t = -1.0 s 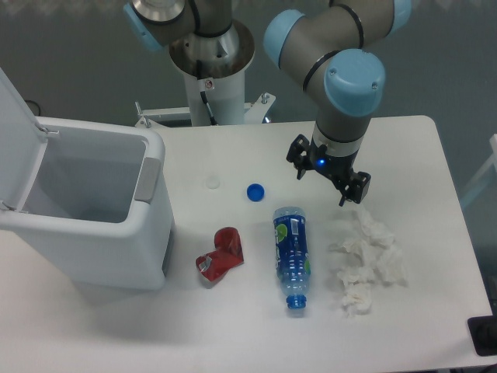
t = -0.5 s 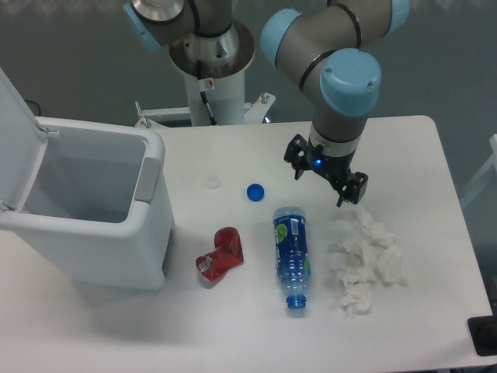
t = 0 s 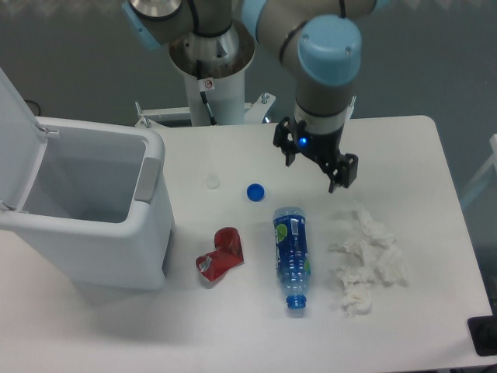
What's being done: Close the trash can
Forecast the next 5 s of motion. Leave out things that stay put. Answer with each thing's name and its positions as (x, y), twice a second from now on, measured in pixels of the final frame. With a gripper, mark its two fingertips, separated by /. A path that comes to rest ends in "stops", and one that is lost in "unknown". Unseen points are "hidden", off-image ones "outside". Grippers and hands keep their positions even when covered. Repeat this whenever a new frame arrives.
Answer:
white trash can lid: (6, 135) (6, 135) (6, 135) (6, 135) (6, 135) (6, 135) (6, 135) (6, 135) (10, 136) (19, 140) (35, 149)
gripper: (329, 187)/(289, 163) (319, 155)/(273, 139) (242, 122)/(208, 115) (151, 85)/(146, 84) (60, 60)/(60, 60) outside outside outside outside (4, 89)/(4, 89) (35, 99)/(35, 99)

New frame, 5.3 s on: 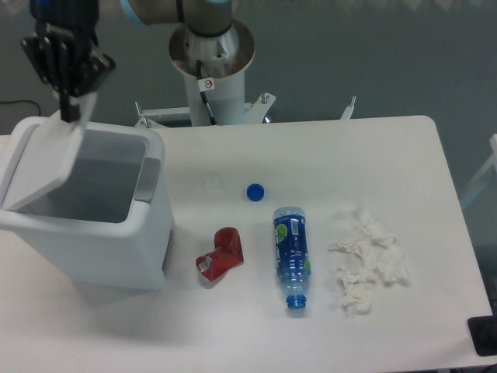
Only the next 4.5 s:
white trash can lid: (47, 155) (62, 164) (68, 168) (70, 170) stops
gripper: (71, 120)/(71, 120) (97, 149)/(97, 149) (131, 175)/(131, 175) (131, 180)/(131, 180) (129, 180)/(129, 180) (130, 182)/(130, 182) (128, 181)/(116, 176) (246, 199)/(192, 185) (361, 211)/(311, 194) (388, 239)/(346, 215)

